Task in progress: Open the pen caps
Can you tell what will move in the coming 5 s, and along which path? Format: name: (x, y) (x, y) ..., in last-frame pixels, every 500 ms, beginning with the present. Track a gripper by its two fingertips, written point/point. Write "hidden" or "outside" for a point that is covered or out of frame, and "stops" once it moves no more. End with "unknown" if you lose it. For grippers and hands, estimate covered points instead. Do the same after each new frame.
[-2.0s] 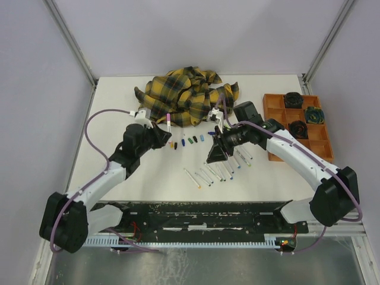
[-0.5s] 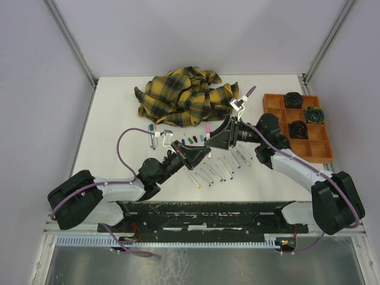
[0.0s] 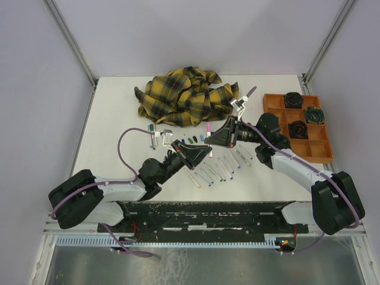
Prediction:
white pen with pink tip: (210, 142) (210, 147) (211, 152) (212, 156) (210, 155) (206, 151) (205, 160) (204, 165) (205, 166) (205, 167) (204, 169)
pink pen cap: (208, 127) (207, 132) (206, 139) (207, 144) (207, 144) hidden (168, 104) hidden hidden hidden (166, 146)
robot's left gripper: (211, 147)/(211, 147) (196, 144)/(204, 152) (199, 135)/(204, 140) (207, 138)/(209, 139) (209, 140)/(211, 141) (206, 133)/(206, 133) (170, 81)/(170, 81) (161, 133)/(161, 133) (164, 147)/(164, 147) (165, 145)/(166, 145) (164, 146)/(167, 145)
robot's right gripper: (205, 141)/(205, 141) (205, 145)/(205, 145) (206, 152)/(206, 152) (207, 155)/(207, 155) (206, 155)/(206, 155) (203, 151)/(203, 151) (198, 163)/(198, 163) (200, 165)/(200, 165) (200, 166)/(200, 166) (200, 166)/(200, 166) (199, 169)/(199, 169)

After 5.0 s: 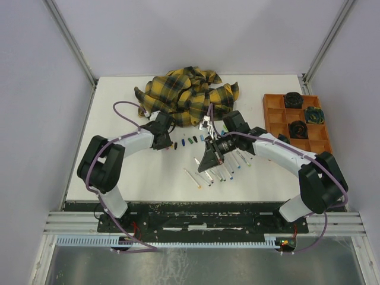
white pen with pink tip: (204, 169) (198, 177) (188, 180) (181, 181) (183, 180) stops
robot's left gripper: (164, 146)/(167, 145) (154, 138)/(157, 137) (139, 152)/(147, 148) (140, 155)/(148, 151) (139, 155)/(148, 151) (139, 155)/(147, 151) (142, 155)/(151, 151) (152, 147)/(162, 144) (153, 136)/(162, 135) (153, 134)/(158, 134) (154, 136)/(157, 136)
robot's right gripper: (199, 169)/(199, 169) (194, 177)/(194, 177) (183, 178)/(183, 178) (181, 181)/(181, 181) (180, 180)/(184, 177) (179, 178)/(183, 175) (179, 166)/(182, 162) (203, 148)/(205, 141) (208, 151)/(212, 141) (209, 149)/(212, 138) (209, 148)/(213, 138)

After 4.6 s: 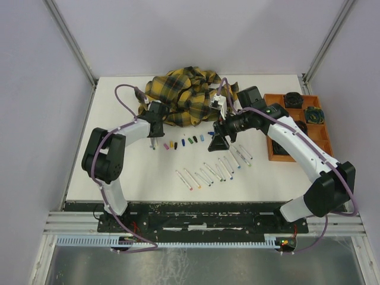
white pen with peach tip: (156, 135) (156, 135) (157, 134) (167, 134) (184, 138) (190, 136) (196, 135) stops
peach pen cap: hidden hidden hidden hidden (183, 124) (188, 122) (192, 121) (194, 121) (194, 122) hidden hidden
robot's left gripper: (153, 135)/(158, 134) (154, 136)/(157, 135) (156, 137)/(156, 137) (165, 130)/(165, 130) (187, 137)/(187, 137) (192, 133)/(192, 133) (197, 134)/(197, 134) (198, 134)/(198, 134) (192, 122)/(196, 125) (198, 119)/(200, 120) (200, 122)/(200, 122)
robot's right gripper: (209, 149)/(212, 138) (209, 148)/(213, 138) (209, 148)/(213, 138) (204, 151)/(206, 143) (200, 143)/(200, 136) (199, 142)/(198, 135) (193, 150)/(193, 144) (193, 148)/(193, 147) stops

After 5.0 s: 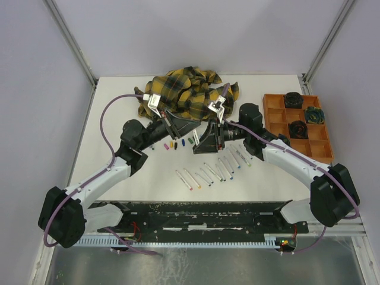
white pen with peach tip: (196, 136) (199, 145) (190, 156) (189, 163) (189, 165) (189, 166) (189, 167) (189, 167) (189, 169) (185, 177) (179, 184)
robot's left gripper: (199, 122)/(199, 122) (202, 128)/(202, 128) (171, 93)/(171, 93) (150, 102)/(150, 102) (156, 135)/(156, 135) (160, 145)/(160, 145) (159, 148)/(159, 148) (162, 148)/(162, 147) (160, 149)/(163, 148) (152, 133)/(155, 132) (140, 147)/(144, 144)
robot's right gripper: (194, 151)/(193, 148) (194, 145)/(194, 143) (185, 155)/(185, 155) (184, 164)/(184, 164) (185, 168)/(185, 168) (185, 169)/(185, 169) (186, 169)/(186, 169) (186, 169)/(186, 169) (186, 169)/(186, 169) (182, 179)/(182, 179) (172, 186)/(172, 186)

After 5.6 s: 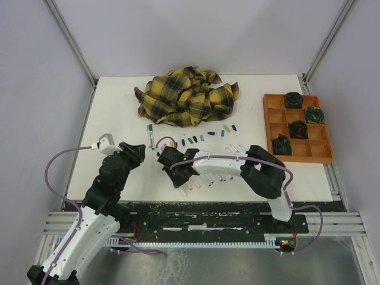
robot's left gripper: (138, 148)/(143, 145) (138, 150)/(143, 147) (139, 150)/(144, 147) (147, 153)/(158, 149) (153, 137)/(158, 137) (149, 138)/(154, 138) (148, 138)/(153, 138) (150, 134)/(153, 134) (151, 138)/(153, 138) stops
robot's right gripper: (177, 185)/(178, 184) (176, 184)/(180, 182) (174, 179)/(177, 177) (189, 151)/(191, 148) (204, 143)/(205, 140) stops

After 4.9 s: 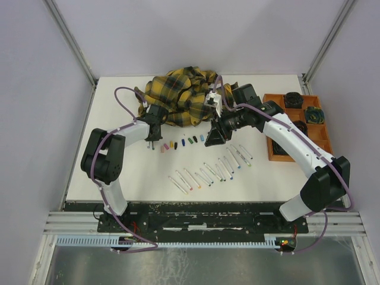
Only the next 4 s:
white pen with green end: (153, 138) (155, 138) (175, 132) (189, 131) (194, 132) stops
green pen cap: hidden hidden (174, 117) (185, 115) (190, 116) (192, 116) (191, 117) (190, 119) (190, 120)
robot's left gripper: (153, 139)/(153, 139) (152, 137)/(153, 137) (179, 135)/(179, 135) (190, 132)/(190, 132) (196, 134)/(196, 134) (197, 134)/(197, 134) (195, 132)/(198, 136) (195, 121)/(196, 128) (197, 120)/(197, 121)
robot's right gripper: (205, 144)/(207, 140) (205, 146)/(206, 143) (202, 146)/(203, 141) (199, 145)/(199, 140) (195, 148)/(194, 143) (194, 149)/(194, 147) (194, 149)/(194, 148) (195, 153)/(195, 152) (195, 155)/(195, 155)

